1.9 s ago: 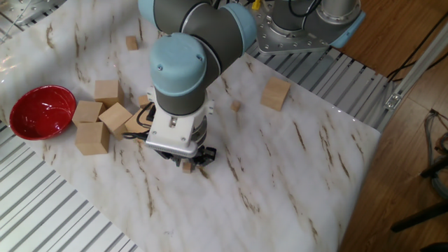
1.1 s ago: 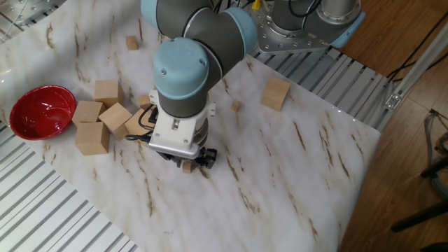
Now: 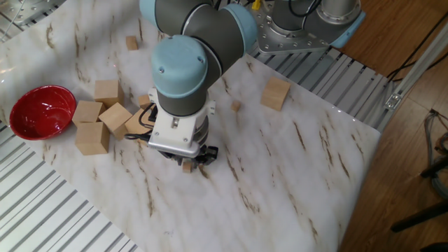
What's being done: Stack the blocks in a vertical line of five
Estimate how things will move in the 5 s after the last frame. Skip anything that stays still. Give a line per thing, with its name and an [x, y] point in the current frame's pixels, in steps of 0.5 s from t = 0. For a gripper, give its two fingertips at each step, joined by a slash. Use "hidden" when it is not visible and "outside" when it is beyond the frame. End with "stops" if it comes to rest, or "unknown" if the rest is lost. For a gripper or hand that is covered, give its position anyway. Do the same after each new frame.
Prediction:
gripper: [198, 164]/[182, 161] [197, 165]/[181, 162] [196, 166]/[180, 163] [194, 166]/[179, 163] [192, 165]/[176, 163] [169, 174]/[157, 176] [165, 219]/[157, 224] [168, 219]/[162, 226] [171, 195]/[164, 208] [184, 183]/[177, 200] [190, 163]/[185, 182]

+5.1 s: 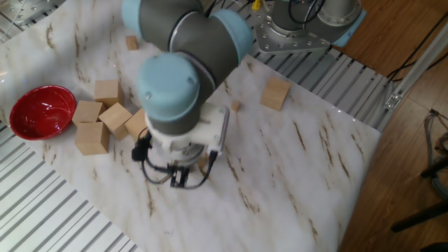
small wooden cube: hidden [187, 167] [187, 167] [187, 172] [186, 177] [186, 180] [184, 181] [181, 182] [172, 181] [151, 178] [130, 174]
gripper: [189, 159]/[186, 177] [183, 153]/[180, 169] [184, 158]/[180, 174] [185, 165]/[181, 181] [187, 171]/[183, 184] [186, 177]/[184, 185] [185, 178]/[182, 185] [181, 178]/[178, 184] [170, 179]/[166, 183] [151, 174]/[146, 177] [134, 170]/[129, 171]

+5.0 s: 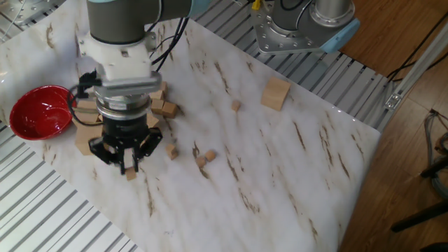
small wooden cube: [130, 174] [133, 161] [143, 156] [150, 153] [158, 148] [162, 145] [164, 145] [166, 145] [168, 146] stops
gripper: [133, 169]/[129, 170] [137, 157]/[136, 157] [147, 154]/[146, 153] [155, 150]/[155, 150] [162, 146]/[162, 146] [166, 143]/[166, 143] [170, 143]/[169, 143] [171, 144]/[170, 144] [171, 145]/[171, 145] [174, 144]/[174, 144] [174, 142]/[173, 142]

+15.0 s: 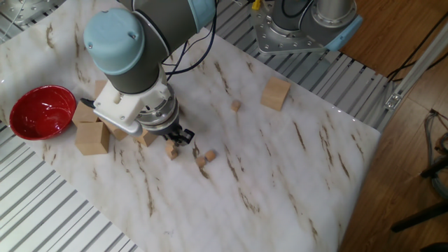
gripper: [180, 143]/[169, 137] [182, 143]/[169, 136] [183, 141]/[166, 133] [180, 136]/[163, 129] [182, 135]/[165, 128] [188, 137]/[172, 130] [195, 144]/[182, 137] [201, 155]/[192, 148] [201, 169]/[192, 161] [199, 176]/[190, 166] [200, 172]/[190, 160]

